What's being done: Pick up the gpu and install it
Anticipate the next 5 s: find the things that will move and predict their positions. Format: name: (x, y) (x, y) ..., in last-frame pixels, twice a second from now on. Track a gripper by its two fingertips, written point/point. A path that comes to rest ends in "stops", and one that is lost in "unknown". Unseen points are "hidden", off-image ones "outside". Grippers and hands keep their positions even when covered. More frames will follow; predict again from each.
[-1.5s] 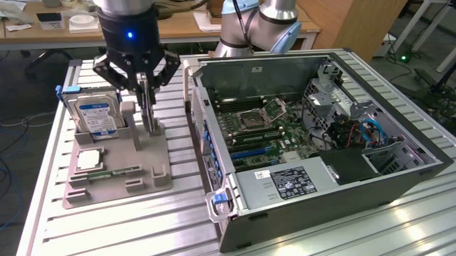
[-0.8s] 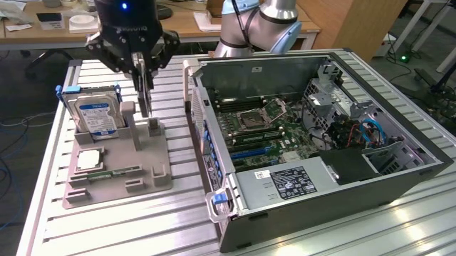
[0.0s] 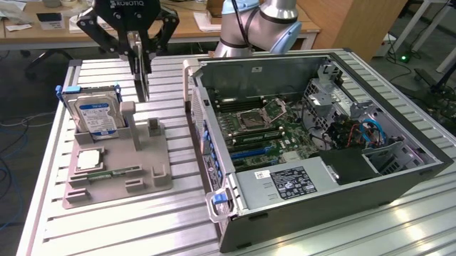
graphics card: (140, 69) (149, 68) (158, 68) (171, 67) (185, 66) (199, 65) (214, 64) (227, 63) (238, 62) (250, 62) (261, 61)
gripper: (147, 72)/(136, 73) (149, 71)/(138, 71) (163, 70)/(152, 71) (176, 69)/(166, 70) (189, 68)/(179, 69) (202, 67)/(192, 68) (214, 67)/(204, 67) (226, 66)/(217, 66) (237, 65)/(228, 66) (248, 64)/(240, 65) (259, 64)/(251, 64)

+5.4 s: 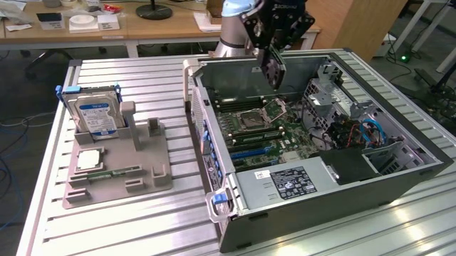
graphics card: (271, 60) (280, 59) (285, 59) (285, 59) (285, 59) (285, 59) (284, 59) (282, 59) (281, 59) stops
gripper: (268, 63)/(259, 64) (278, 63)/(270, 64) (284, 64)/(276, 64) stops

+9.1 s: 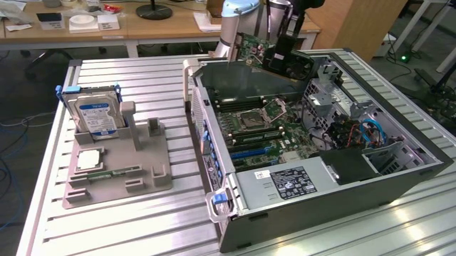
graphics card: (272, 59) (272, 60) (272, 60) (272, 61) (271, 61) (273, 63) (274, 64) (275, 66) (275, 68) stops
gripper: (276, 63)/(274, 67) (275, 63)/(274, 68) (274, 63)/(275, 68) (274, 63)/(275, 68) (274, 65)/(276, 70) (277, 66)/(279, 71) (278, 67)/(280, 73) (277, 69)/(280, 74) (276, 71)/(280, 76) stops

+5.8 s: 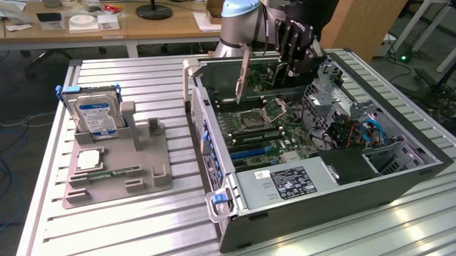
graphics card: (280, 75) (281, 79) (280, 84) (279, 88) (278, 90) (277, 92) (276, 93) (275, 94) (274, 96) (271, 100) (269, 103)
gripper: (281, 78)/(285, 83) (282, 81)/(287, 87) (281, 85)/(286, 90) (280, 89)/(284, 94) (280, 91)/(284, 97) (280, 93)/(283, 99) (279, 94)/(282, 100) (279, 95)/(282, 101) (277, 98)/(280, 103) (275, 101)/(278, 106) (270, 104)/(273, 110)

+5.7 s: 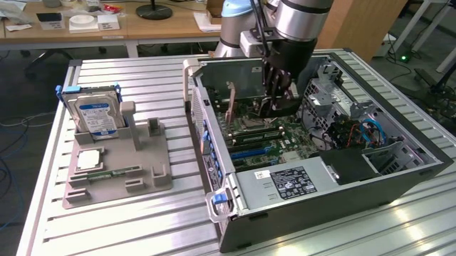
graphics card: (265, 108) (263, 111) (262, 114) (261, 117) (261, 117) (261, 118) (261, 119) (260, 120) (260, 122) stops
gripper: (268, 109)/(271, 115) (267, 112)/(270, 118) (266, 115)/(269, 120) (264, 118)/(267, 123) (263, 118)/(266, 124) (263, 118)/(266, 124) (264, 119)/(267, 125) (264, 121)/(267, 126) (263, 122)/(266, 128) stops

